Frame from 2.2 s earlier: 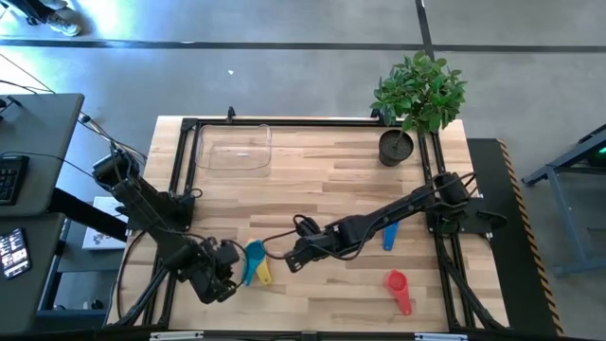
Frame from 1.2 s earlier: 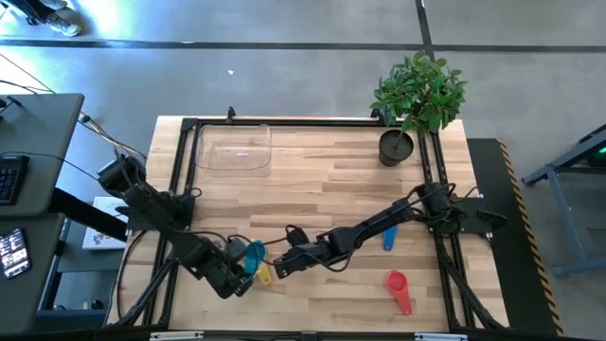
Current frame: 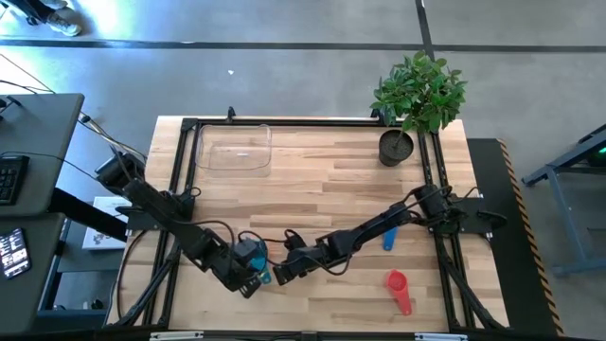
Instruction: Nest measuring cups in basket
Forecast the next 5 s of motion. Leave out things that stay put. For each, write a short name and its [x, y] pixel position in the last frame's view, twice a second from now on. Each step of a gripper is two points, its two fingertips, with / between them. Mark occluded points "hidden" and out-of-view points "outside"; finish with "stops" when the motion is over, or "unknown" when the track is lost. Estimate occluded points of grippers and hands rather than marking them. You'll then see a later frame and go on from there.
red measuring cup: [399, 290] [399, 290] [399, 290] [399, 290] [399, 290] [399, 290] [398, 290] [398, 291] [351, 257] [305, 224] [269, 196]
robot's left gripper: [253, 275]/[255, 278] [255, 264]/[256, 267] [248, 241]/[247, 245] [248, 224]/[248, 228] [252, 213]/[253, 217] [255, 203]/[257, 206] [256, 196]/[258, 199] [256, 201]/[257, 204] [245, 207]/[245, 210] [230, 204]/[229, 207] [223, 201]/[222, 204]
robot's right gripper: [277, 274]/[282, 272] [282, 276]/[287, 275] [316, 265]/[322, 264] [358, 265]/[365, 263] [387, 272]/[392, 267] [403, 280]/[407, 275] [401, 278]/[405, 273] [400, 277]/[400, 277] [360, 265]/[360, 265] [308, 224]/[308, 224] [276, 184]/[276, 184]

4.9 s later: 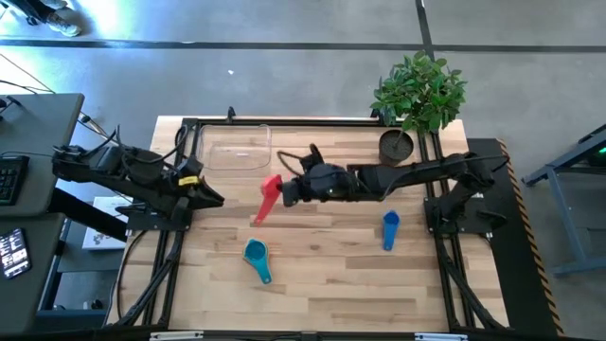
teal measuring cup: [258, 260] [258, 260] [258, 260] [258, 260] [261, 260] [271, 260] [283, 259] [288, 259] stops
yellow measuring cup: [259, 260] [259, 260] [259, 260] [259, 260] [262, 260] [271, 260] [284, 259] [289, 258] stops
red measuring cup: [268, 197] [274, 193] [280, 189] [284, 195] [286, 200] [290, 204] [296, 207] [297, 215] [285, 222] [282, 231] [287, 244]
robot's left gripper: [224, 201]/[223, 204] [225, 211]/[226, 214] [231, 231]/[231, 234] [234, 244]/[235, 247] [237, 250]/[239, 253] [250, 259]/[252, 262] [264, 259]/[266, 261] [257, 255]/[259, 257] [252, 236]/[254, 238] [249, 210]/[251, 213] [249, 204]/[251, 206]
robot's right gripper: [278, 188]/[278, 188] [277, 178]/[277, 178] [288, 180]/[288, 180] [290, 184]/[290, 184] [291, 188]/[291, 188] [293, 192]/[293, 192] [300, 196]/[300, 196] [302, 202]/[302, 202] [285, 213]/[285, 213] [281, 218]/[281, 218] [287, 233]/[287, 233]

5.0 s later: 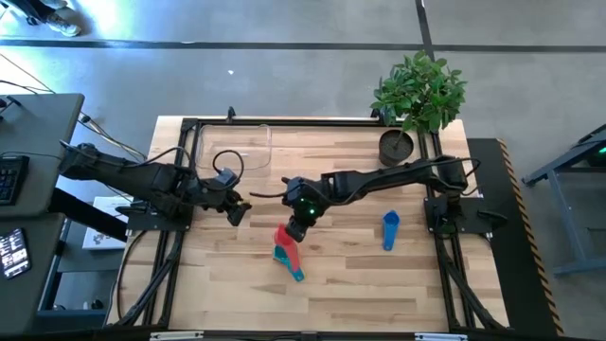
red measuring cup: [287, 244] [289, 255] stops
robot's right gripper: [287, 233]/[287, 233] [290, 241]/[290, 241] [290, 243]/[290, 243] [292, 244]/[292, 244] [291, 245]/[292, 244] [290, 246]/[293, 243] [291, 239]/[295, 236] [339, 243]/[345, 242] [369, 229]/[374, 228] [376, 218]/[381, 215] [384, 222]/[389, 220]

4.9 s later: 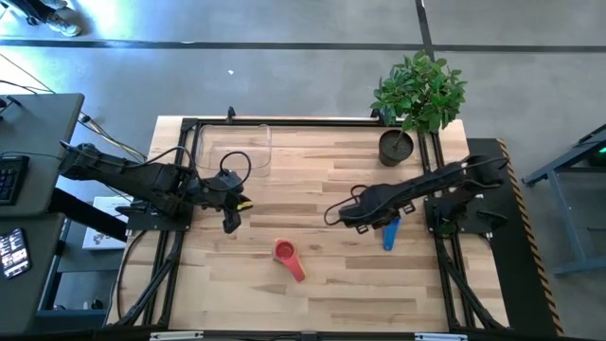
blue measuring cup: [390, 229] [390, 229] [387, 229] [364, 229] [335, 223] [306, 217] [289, 235] [290, 255] [291, 263] stops
robot's left gripper: [251, 202]/[252, 206] [251, 199]/[253, 202] [251, 198]/[253, 202] [251, 204]/[252, 208] [242, 210]/[243, 213] [235, 208]/[236, 211] stops
robot's right gripper: [383, 220]/[388, 218] [383, 224]/[388, 223] [384, 223]/[385, 222] [355, 221]/[355, 221] [328, 204]/[328, 204] [297, 202]/[297, 202] [276, 229]/[276, 229] [280, 249]/[280, 249] [282, 258]/[282, 258] [285, 256]/[285, 256] [283, 257]/[286, 253]

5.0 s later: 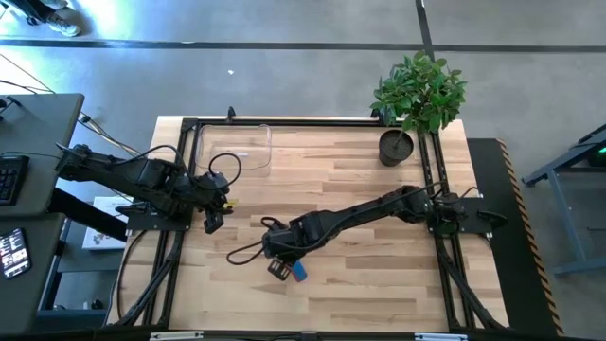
robot's left gripper: [231, 208]/[232, 212] [232, 208]/[233, 212] [232, 209]/[233, 212] [233, 209]/[233, 212] [233, 206]/[235, 209] [235, 201]/[237, 203] [244, 195]/[246, 197] [244, 195]/[246, 197] [253, 196]/[255, 197] [274, 209]/[275, 210] [286, 244]/[286, 246]
robot's right gripper: [283, 257]/[286, 253] [290, 245]/[293, 241] [314, 229]/[317, 225] [333, 210]/[336, 206] [356, 199]/[360, 196] [364, 195]/[366, 192] [371, 194]/[372, 190] [374, 198]/[375, 194] stops

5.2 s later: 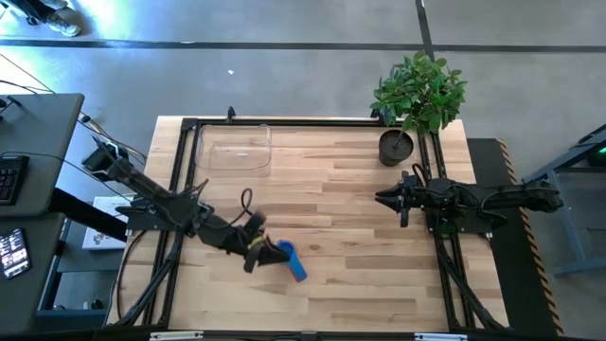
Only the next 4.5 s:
teal measuring cup: [288, 259] hidden hidden hidden hidden hidden hidden hidden [279, 257] [276, 253]
yellow measuring cup: [289, 258] hidden hidden hidden hidden hidden hidden hidden [280, 256] [276, 252]
red measuring cup: [289, 259] [289, 259] [289, 259] [289, 259] [289, 259] hidden hidden hidden [279, 257] [276, 253]
blue measuring cup: [291, 260] [291, 260] [291, 260] [291, 260] [291, 260] hidden hidden hidden [280, 257] [276, 253]
robot's left gripper: [290, 258]/[290, 259] [302, 256]/[303, 258] [308, 238]/[309, 241] [312, 239]/[311, 243] [312, 247]/[311, 251] [308, 256]/[306, 259] [298, 267]/[296, 271] [292, 270]/[291, 274] [273, 267]/[274, 271] [266, 255]/[268, 259]

